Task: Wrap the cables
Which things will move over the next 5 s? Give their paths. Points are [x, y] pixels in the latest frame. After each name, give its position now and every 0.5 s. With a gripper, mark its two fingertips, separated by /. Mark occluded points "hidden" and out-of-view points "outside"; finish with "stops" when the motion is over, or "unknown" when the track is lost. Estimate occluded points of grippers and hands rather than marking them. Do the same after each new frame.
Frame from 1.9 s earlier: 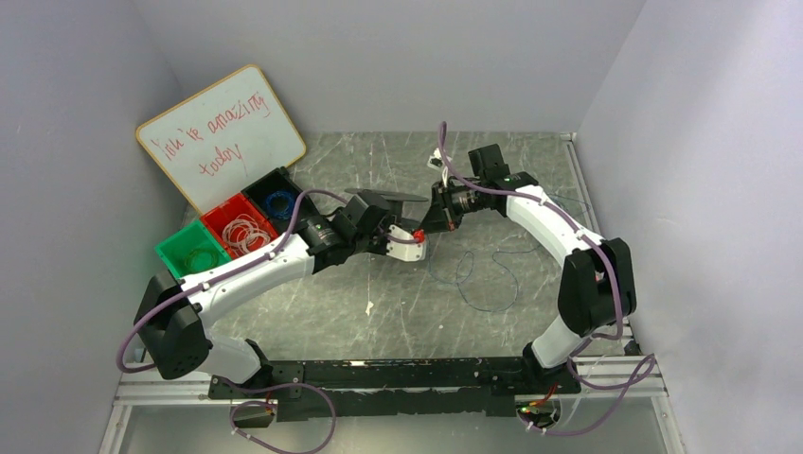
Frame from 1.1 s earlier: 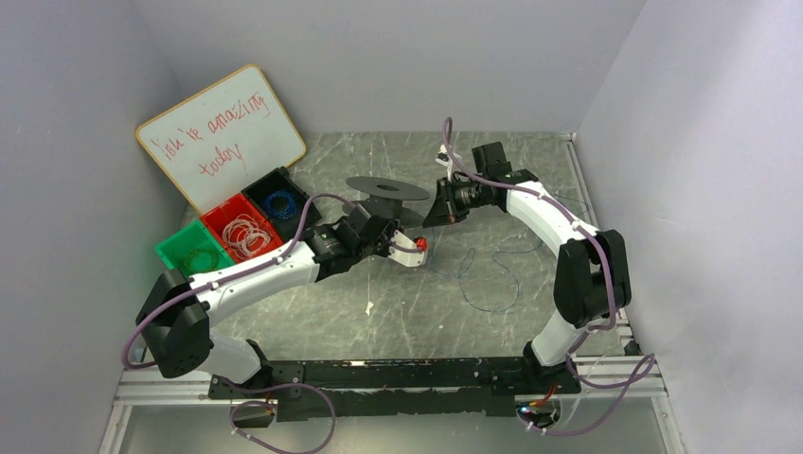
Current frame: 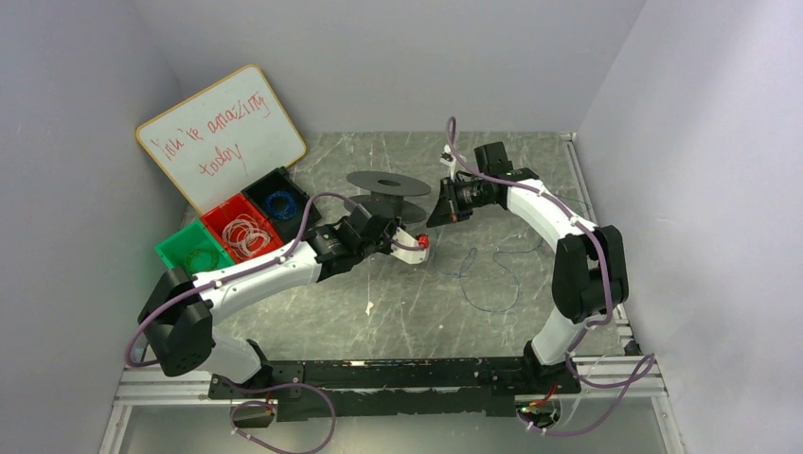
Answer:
dark grey spool: [389, 197] [390, 198] [390, 198] [389, 202] [388, 211] [387, 220] [386, 223] stops
robot's left gripper: [377, 216]/[377, 216] [380, 217]/[380, 217] [379, 217]/[379, 218] [378, 219]/[378, 219] [379, 228]/[378, 229] [376, 237]/[376, 238] [375, 240]/[375, 240] [373, 237]/[373, 237] [380, 211]/[378, 227] [377, 200]/[377, 219] [358, 197]/[361, 215]
robot's right gripper: [428, 224]/[428, 224] [431, 224]/[431, 224] [430, 226]/[431, 226] [427, 224]/[442, 216] [437, 223]/[451, 204] [424, 229]/[436, 209] [421, 227]/[424, 221] [421, 225]/[421, 225] [421, 224]/[421, 224] [422, 225]/[422, 225] [415, 234]/[416, 232]

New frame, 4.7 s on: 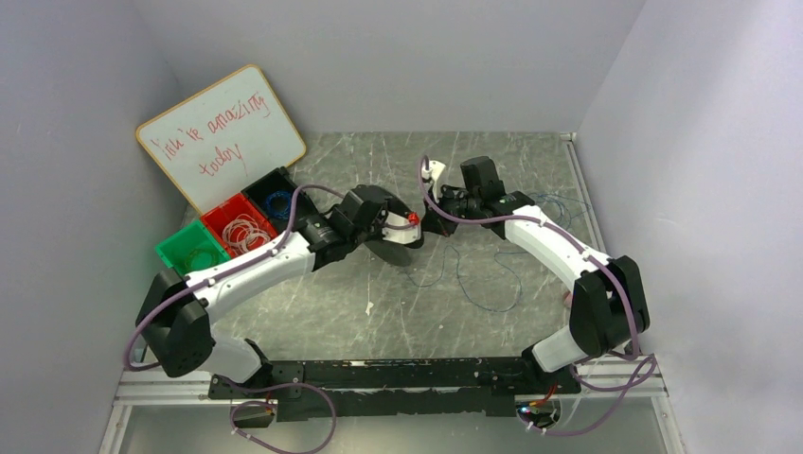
dark grey spool: [390, 226] [391, 227] [390, 224] [387, 220] [384, 210] [380, 205] [380, 201] [376, 198] [382, 202] [396, 224] [404, 239]
thin blue cable: [492, 251] [491, 250] [490, 248] [489, 246] [487, 242] [486, 240] [484, 238] [481, 237] [476, 236] [476, 245] [478, 252]
robot's left gripper: [362, 199]/[364, 217] [359, 191]/[362, 210] [359, 190]/[363, 208] [347, 185]/[355, 205] [335, 181]/[346, 200] [329, 169]/[348, 187] [351, 169]/[372, 180] [359, 174]/[368, 178] [370, 180]/[371, 180] [399, 213]/[399, 213] [397, 222]/[397, 222]
robot's right gripper: [419, 227]/[419, 227] [412, 243]/[416, 236] [407, 250]/[410, 241] [400, 252]/[402, 243] [397, 252]/[400, 244] [398, 252]/[400, 243] [399, 252]/[402, 242] [401, 249]/[405, 239] [415, 246]/[419, 223] [430, 251]/[432, 220] [430, 251]/[428, 236]

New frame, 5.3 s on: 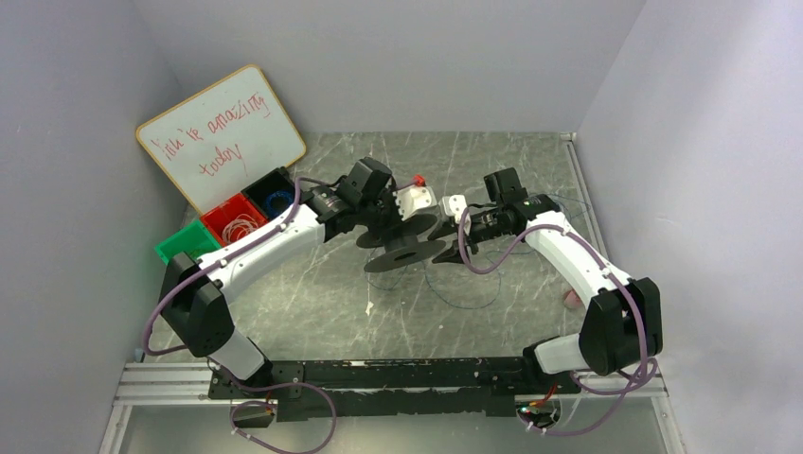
dark grey spool: [401, 243] [407, 252] [415, 258] [424, 260] [427, 260] [429, 260] [430, 256] [429, 246] [411, 218] [396, 192] [403, 178]
robot's left gripper: [397, 224]/[397, 224] [402, 229]/[402, 229] [399, 217]/[406, 238] [398, 220]/[404, 243] [411, 231]/[416, 254] [412, 228]/[417, 250] [415, 241]/[416, 245] [412, 231]/[412, 232] [390, 206]/[390, 206] [377, 183]/[377, 183] [380, 175]/[380, 175]
robot's right gripper: [432, 261]/[428, 241] [430, 257]/[430, 256] [439, 261]/[439, 261] [448, 267]/[448, 267] [451, 267]/[451, 267] [452, 268]/[452, 268] [453, 268]/[453, 268] [454, 255]/[453, 240] [463, 223]/[473, 197] [455, 233]/[462, 203] [425, 253]/[429, 225]

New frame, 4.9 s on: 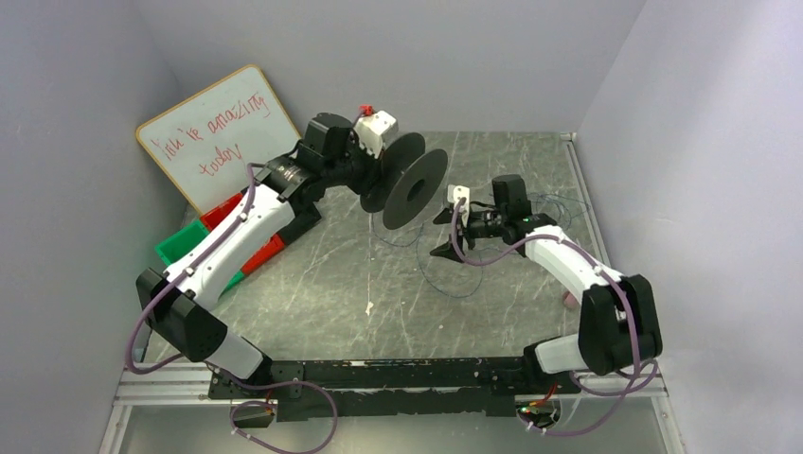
dark grey spool: [404, 181] [397, 170] [392, 163] [384, 172] [376, 182] [373, 180] [372, 173] [364, 157] [356, 143] [359, 130] [375, 164]
thin blue cable: [474, 240] [480, 238] [485, 237] [484, 229] [482, 221] [472, 226] [459, 236] [459, 229] [461, 226] [480, 213] [494, 212]
robot's left gripper: [381, 176]/[382, 177] [377, 170]/[377, 170] [366, 162]/[366, 162] [358, 180]/[358, 180] [351, 188]/[351, 189] [354, 185]/[355, 185] [355, 180]/[355, 180] [340, 163]/[340, 163] [337, 154]/[338, 154] [335, 144]/[336, 144] [351, 175]/[351, 175]
robot's right gripper: [431, 252]/[433, 223] [415, 243]/[420, 214] [429, 219]/[429, 219] [442, 181]/[442, 181] [432, 167]/[432, 167] [389, 179]/[389, 179] [376, 200]/[376, 200] [376, 223]/[376, 223] [387, 223]/[387, 223] [422, 201]/[422, 201] [439, 184]/[439, 184]

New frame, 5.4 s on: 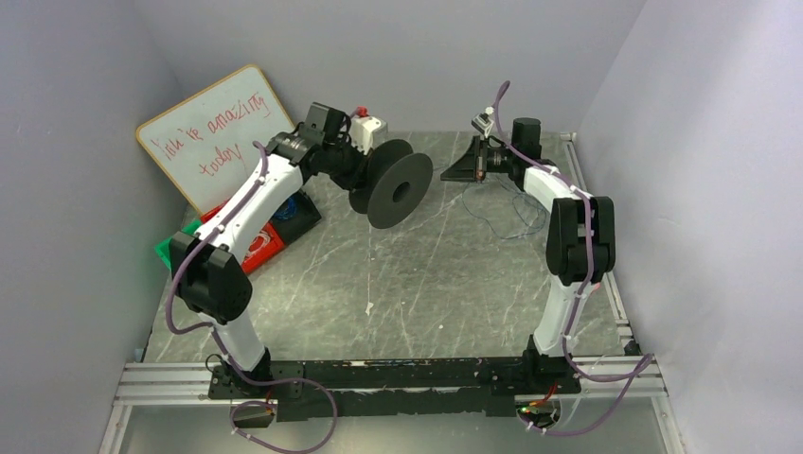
dark grey spool: [391, 183] [403, 184] [403, 188] [395, 187] [389, 183] [378, 178] [361, 167] [358, 157] [369, 161] [391, 177] [400, 189]
thin blue cable: [502, 211] [504, 209] [504, 206] [499, 205] [492, 205] [481, 209] [473, 222] [485, 224] [490, 224] [495, 224] [503, 222]
robot's left gripper: [365, 185]/[365, 185] [374, 191]/[375, 191] [376, 198]/[376, 198] [371, 199]/[371, 200] [364, 199]/[364, 199] [359, 197]/[359, 197] [341, 191]/[341, 191] [342, 183]/[342, 182] [349, 185]/[350, 185] [370, 200]/[371, 200] [375, 207]/[375, 207]
robot's right gripper: [441, 176]/[441, 176] [442, 172]/[442, 172] [442, 175]/[442, 175] [442, 173]/[442, 173] [411, 184]/[412, 184] [387, 219]/[387, 219] [383, 240]/[383, 240] [392, 239]/[392, 239] [421, 214]/[421, 214] [440, 206]/[440, 206] [459, 195]/[459, 195]

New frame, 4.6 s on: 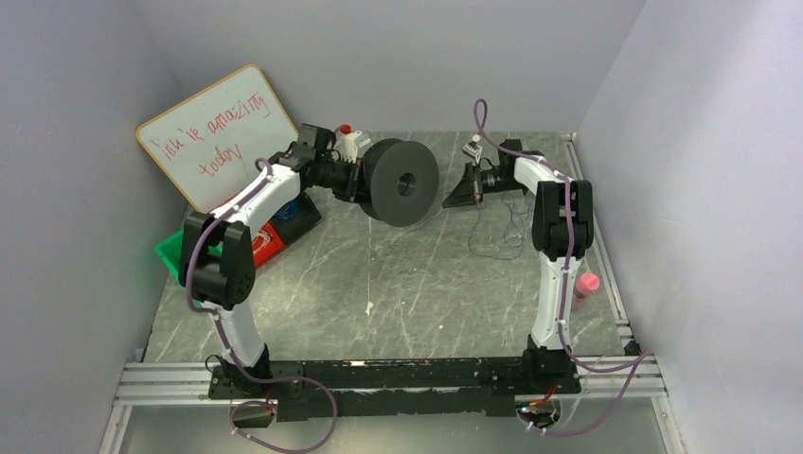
dark grey spool: [398, 182] [402, 192] [408, 201] [413, 205] [407, 197] [402, 192] [394, 189] [383, 186] [364, 178] [349, 167] [350, 158]
thin blue cable: [497, 225] [507, 221] [514, 218] [513, 217] [505, 219] [497, 227] [487, 233] [479, 235] [476, 235] [477, 233] [485, 230]
robot's left gripper: [374, 202]/[374, 202] [376, 210]/[376, 210] [381, 215]/[381, 215] [385, 217]/[385, 217] [380, 211]/[381, 211] [378, 206]/[378, 206] [371, 209]/[372, 209] [366, 209]/[366, 209] [343, 202]/[343, 202] [337, 197]/[337, 197] [338, 188]/[338, 188]
robot's right gripper: [443, 204]/[443, 204] [462, 193]/[462, 193] [463, 182]/[463, 182] [457, 179]/[457, 179] [439, 184]/[439, 184] [418, 193]/[418, 193] [398, 211]/[398, 211] [386, 220]/[386, 220] [384, 235]/[384, 235] [387, 235]/[387, 235] [409, 214]/[409, 214]

